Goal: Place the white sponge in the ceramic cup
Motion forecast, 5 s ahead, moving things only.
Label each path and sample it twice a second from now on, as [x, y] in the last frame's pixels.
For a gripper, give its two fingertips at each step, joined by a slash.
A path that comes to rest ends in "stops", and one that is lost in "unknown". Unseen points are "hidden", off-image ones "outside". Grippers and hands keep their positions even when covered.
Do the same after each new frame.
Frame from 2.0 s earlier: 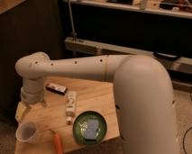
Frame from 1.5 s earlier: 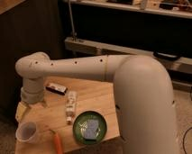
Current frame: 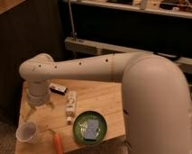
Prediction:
blue-grey sponge: [92, 130] [92, 130] [92, 130] [92, 130] [92, 130] [92, 130] [92, 130] [91, 130] [91, 130] [89, 131] [87, 128]
robot's right gripper: [48, 110]/[22, 124] [72, 118]/[45, 127] [87, 117]/[63, 122] [94, 124]/[71, 127] [99, 123]/[77, 127] [98, 126]/[78, 128] [98, 126]/[77, 128] [99, 126]/[78, 128] [96, 124]/[77, 127] [92, 125]/[79, 127] [87, 125]/[85, 125]

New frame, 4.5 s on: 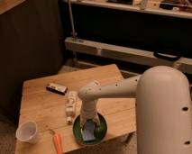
blue-grey sponge: [89, 131] [87, 128] [85, 124] [78, 118] [59, 104] [36, 90] [19, 83] [13, 83] [15, 90] [16, 97] [17, 103]
robot's right gripper: [92, 125]/[79, 127] [87, 125]/[85, 125] [84, 122]/[83, 123] [77, 112]/[75, 113] [57, 97]/[55, 97] [21, 82]/[19, 83] [3, 75]/[2, 76] [2, 76]/[1, 77] [11, 85]/[10, 87] [10, 94]/[10, 95] [12, 101]/[12, 102]

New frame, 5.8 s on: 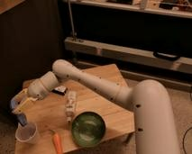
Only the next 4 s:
blue-grey sponge: [19, 112] [23, 115] [24, 118] [17, 119] [13, 120] [19, 124] [22, 125] [21, 127] [24, 130]
robot's right gripper: [13, 111]/[14, 112] [19, 112]/[19, 113] [19, 118]/[19, 119] [11, 121]/[11, 122] [5, 120]/[5, 121] [13, 124]/[14, 125] [14, 122]/[17, 131] [13, 118]/[20, 137] [9, 117]/[17, 137]

